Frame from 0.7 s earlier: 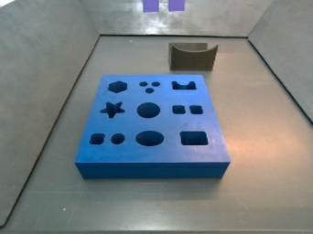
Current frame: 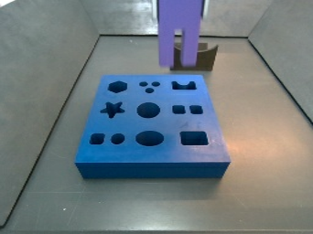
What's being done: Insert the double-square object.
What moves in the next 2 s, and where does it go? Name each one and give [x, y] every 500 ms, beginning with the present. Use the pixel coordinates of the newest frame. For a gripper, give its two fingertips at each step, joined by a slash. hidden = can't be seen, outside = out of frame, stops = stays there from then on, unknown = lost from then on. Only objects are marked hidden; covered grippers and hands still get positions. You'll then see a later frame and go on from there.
purple double-square peg: [179, 27] [187, 58] [191, 78] [190, 84] [189, 90]
robot gripper: [156, 20]/[204, 19] [167, 58]/[209, 59] [173, 77]/[210, 79] [173, 85]/[209, 86] [172, 90]/[208, 92]

